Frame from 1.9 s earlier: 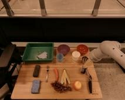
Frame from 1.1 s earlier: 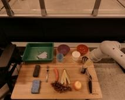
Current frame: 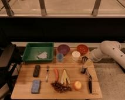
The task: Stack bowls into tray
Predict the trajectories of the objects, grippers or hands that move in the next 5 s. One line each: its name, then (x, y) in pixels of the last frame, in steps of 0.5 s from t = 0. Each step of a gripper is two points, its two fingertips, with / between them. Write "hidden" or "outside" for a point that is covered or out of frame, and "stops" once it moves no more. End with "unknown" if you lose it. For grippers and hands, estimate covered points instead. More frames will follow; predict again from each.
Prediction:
robot's right gripper: (84, 66)/(87, 55) (87, 62)/(90, 51) (88, 55)/(91, 44) (88, 54)/(91, 43) (87, 54)/(90, 43) (86, 53)/(88, 43) (84, 54)/(86, 44) (82, 54)/(84, 44) (81, 55)/(83, 45) (81, 55)/(82, 48) (82, 53)/(82, 51)

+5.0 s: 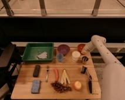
red bowl: (83, 49) (84, 46) (81, 39) (73, 38) (65, 40) (64, 51) (63, 50) stops
robot's right gripper: (82, 53)/(82, 51) (83, 49)/(84, 48) (81, 43)/(81, 42) (74, 43)/(74, 42) (67, 49)/(66, 42) (67, 54)/(65, 45) (68, 55)/(66, 46) (68, 55)/(66, 46) (68, 55)/(66, 46) (65, 55)/(64, 46) (65, 56)/(63, 48)

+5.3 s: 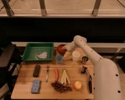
red bowl: (63, 49) (63, 48) (64, 46) (59, 42) (53, 37) (46, 35) (42, 39) (42, 41) (41, 42) (41, 45) (44, 48)
purple bowl: (63, 50) (63, 48) (64, 47) (59, 42) (53, 38) (46, 35) (42, 39) (42, 41) (41, 43) (40, 46) (44, 49)
robot's right gripper: (64, 56)/(62, 49) (63, 53)/(62, 51) (63, 51)/(63, 50) (64, 46)/(64, 45) (56, 42)/(56, 41) (48, 40)/(48, 39) (45, 45)/(45, 44) (46, 47)/(45, 46) (43, 48)/(42, 47) (46, 53)/(41, 47) (50, 56)/(43, 47)

